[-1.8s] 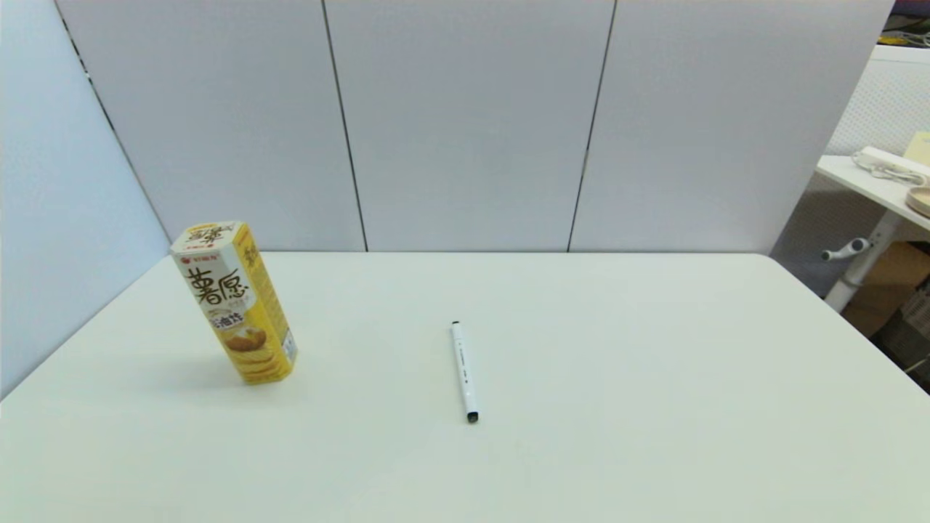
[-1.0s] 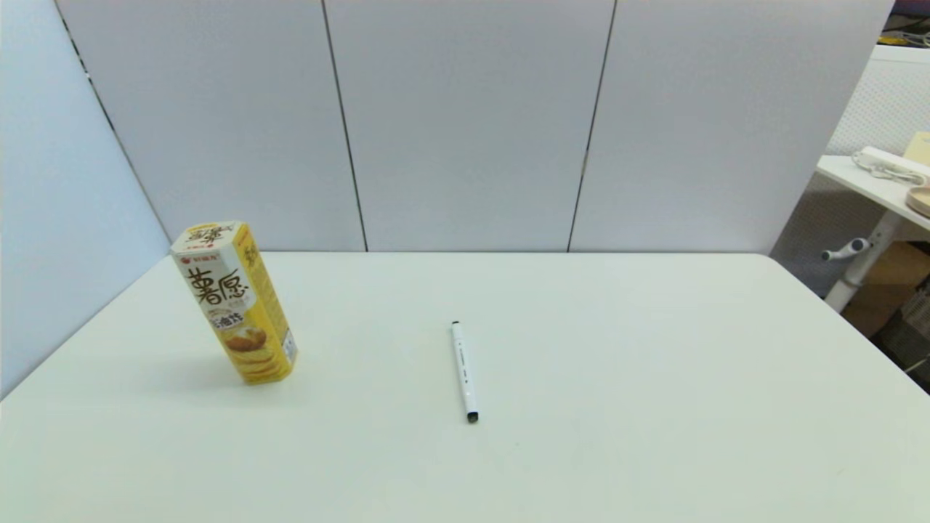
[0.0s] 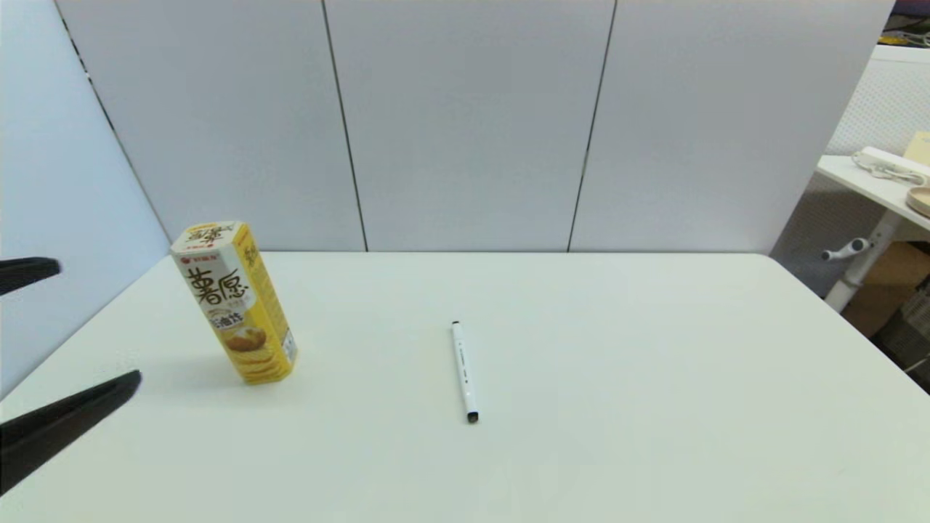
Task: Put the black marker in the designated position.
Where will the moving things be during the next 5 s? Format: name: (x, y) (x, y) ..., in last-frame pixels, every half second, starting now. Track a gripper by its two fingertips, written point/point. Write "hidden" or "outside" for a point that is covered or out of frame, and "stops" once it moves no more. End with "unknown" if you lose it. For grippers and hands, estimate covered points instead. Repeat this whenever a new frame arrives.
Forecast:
white marker with black ends: (464, 372) hidden hidden hidden hidden hidden hidden hidden hidden (382, 195) hidden
black robot gripper: (60, 266)/(139, 375) (227, 292)/(321, 360) (395, 318)/(502, 346) (452, 334)/(555, 343) (436, 344)/(523, 349) (430, 356)/(504, 358) (446, 367)/(486, 368) (458, 373)/(472, 373) (463, 348)/(477, 348) (392, 219)/(407, 223) outside

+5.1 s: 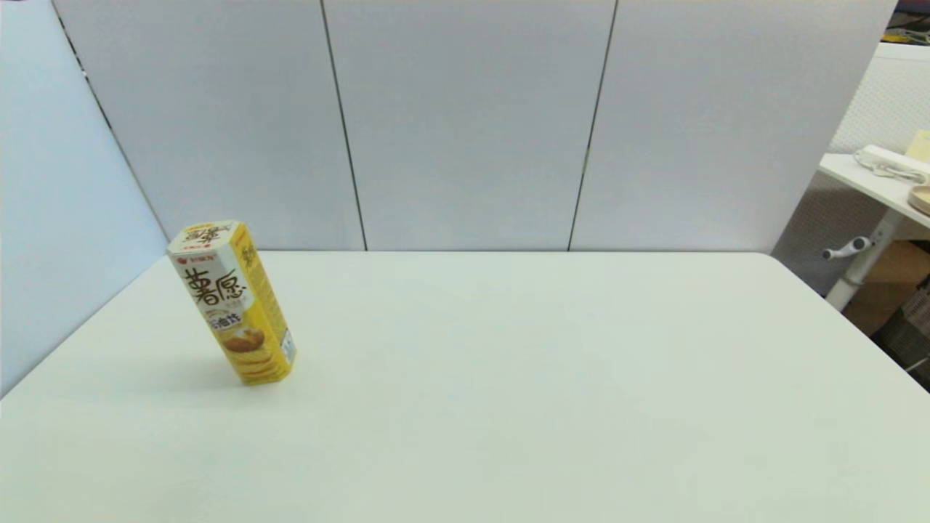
white marker with black ends: hidden hidden hidden (134, 309) (145, 331) (156, 353) (170, 368) (184, 384) stops
black robot gripper: outside outside outside (136, 296)/(152, 305) (148, 317)/(164, 324) (160, 335)/(175, 343) (158, 327)/(187, 343) (157, 319)/(200, 343) (88, 360)/(140, 396) (15, 405)/(74, 453) outside

